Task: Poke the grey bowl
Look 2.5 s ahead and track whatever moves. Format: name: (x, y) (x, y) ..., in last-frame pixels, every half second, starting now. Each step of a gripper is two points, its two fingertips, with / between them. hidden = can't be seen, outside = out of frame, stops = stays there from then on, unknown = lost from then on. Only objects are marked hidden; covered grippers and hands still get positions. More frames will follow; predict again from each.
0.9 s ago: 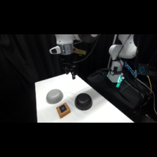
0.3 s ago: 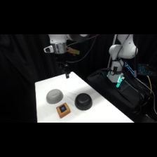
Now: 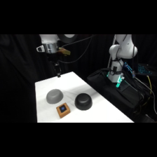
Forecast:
robot gripper: (59, 77)/(57, 74) (50, 78)/(49, 77) (50, 82)/(49, 81) (53, 88)/(52, 87) (54, 93)/(53, 92) (53, 93)/(53, 92)

